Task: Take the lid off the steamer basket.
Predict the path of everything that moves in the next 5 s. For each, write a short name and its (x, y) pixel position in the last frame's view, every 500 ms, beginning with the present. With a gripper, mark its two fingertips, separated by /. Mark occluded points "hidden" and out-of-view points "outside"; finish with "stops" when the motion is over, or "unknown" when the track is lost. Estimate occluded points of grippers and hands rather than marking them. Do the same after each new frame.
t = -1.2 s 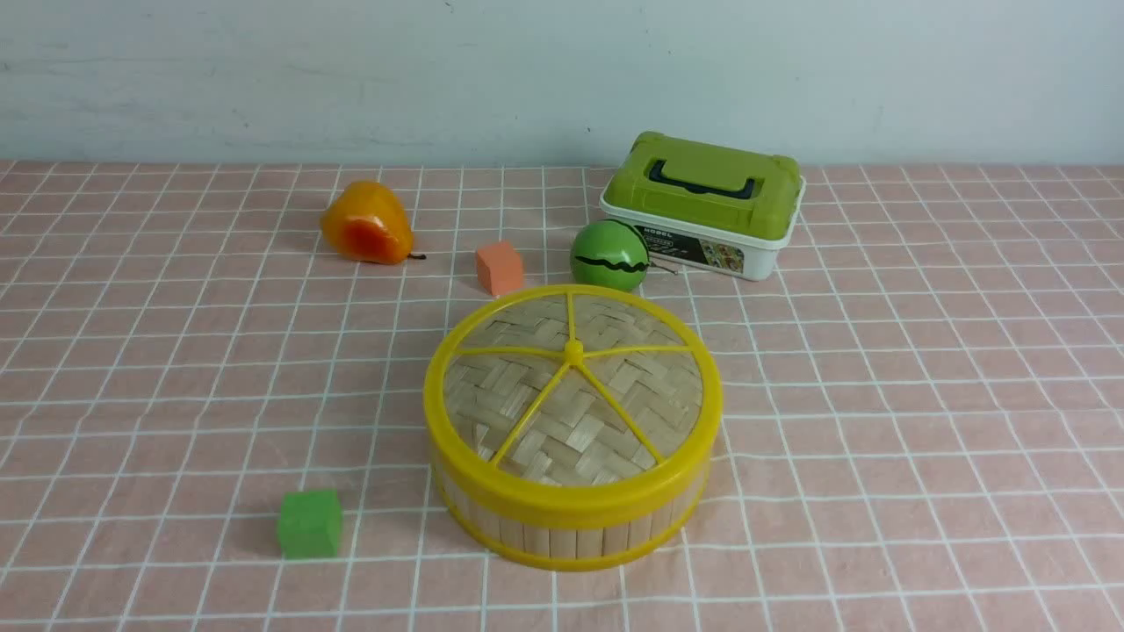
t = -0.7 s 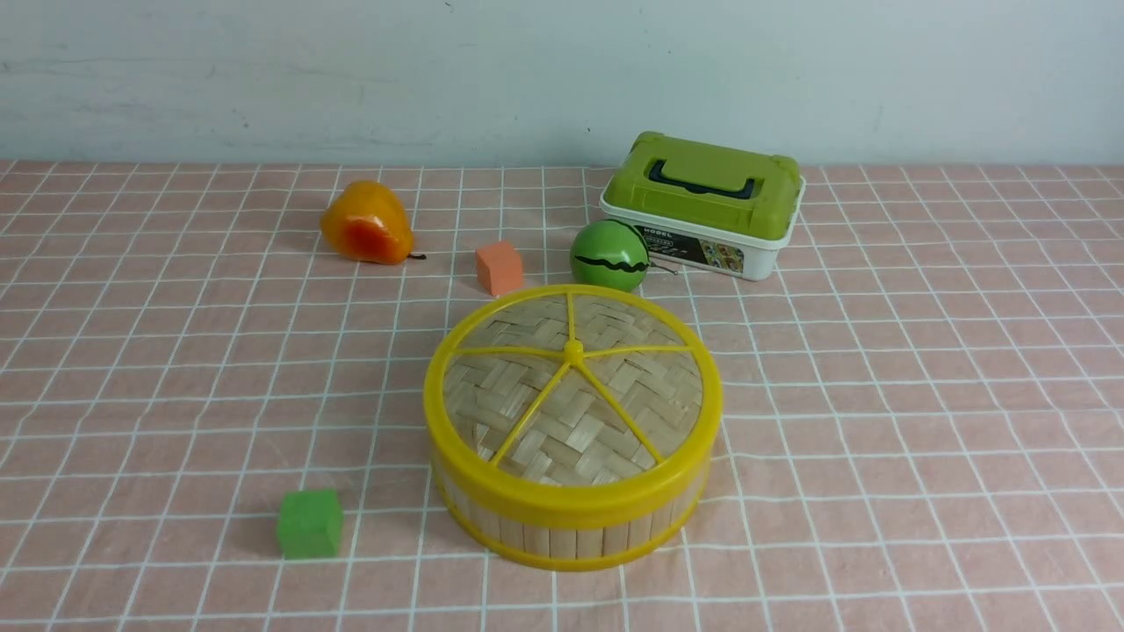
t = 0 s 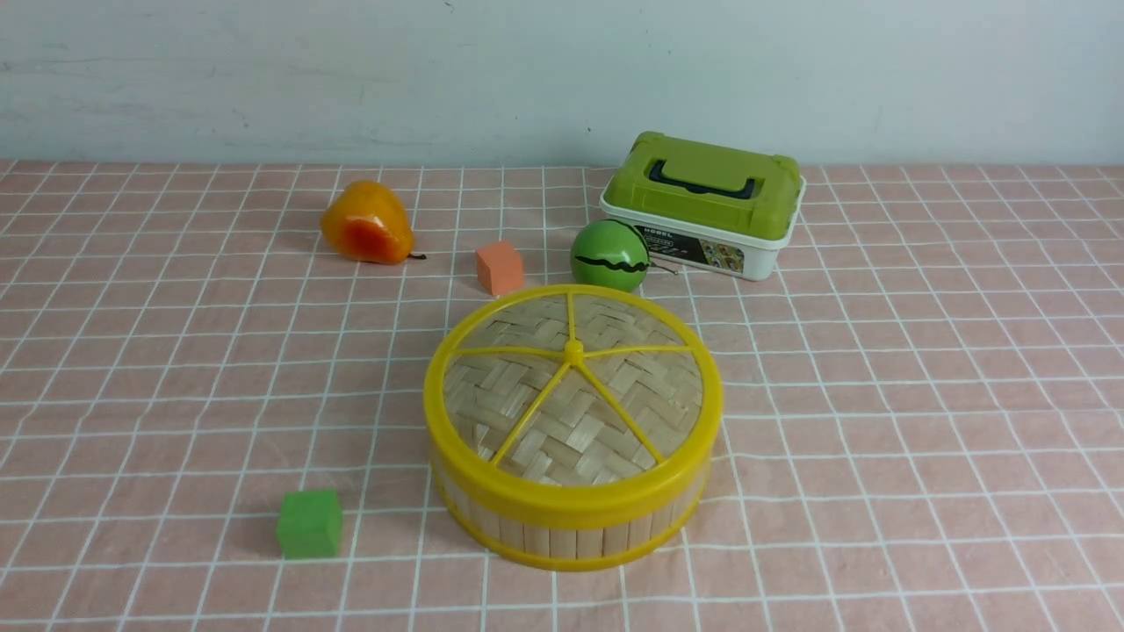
yellow-rimmed woven steamer lid: (573, 397) (573, 397) (573, 397) (573, 397) (573, 397) (573, 397) (573, 397) (576, 376) (581, 349) (841, 282) (949, 425)
robot's right gripper: outside outside outside outside outside (755, 330)/(760, 326) (509, 321)/(570, 292) (530, 342)/(572, 329) (540, 278)/(553, 274) (865, 210)/(880, 206) (906, 350)/(920, 349)

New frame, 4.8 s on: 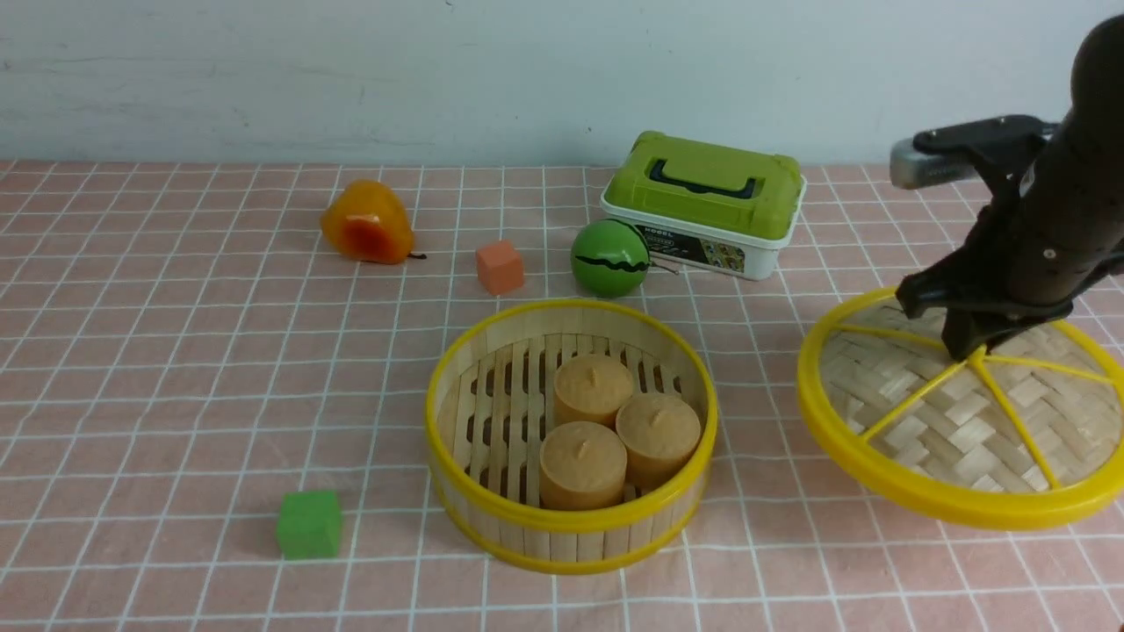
yellow-rimmed woven steamer lid: (971, 406) (915, 455) stops
robot's right gripper: (923, 322)/(937, 321) (878, 378)/(900, 378) (940, 226)/(986, 225) (1097, 234)/(1097, 234) outside (1117, 369)/(1121, 368) outside outside outside stops

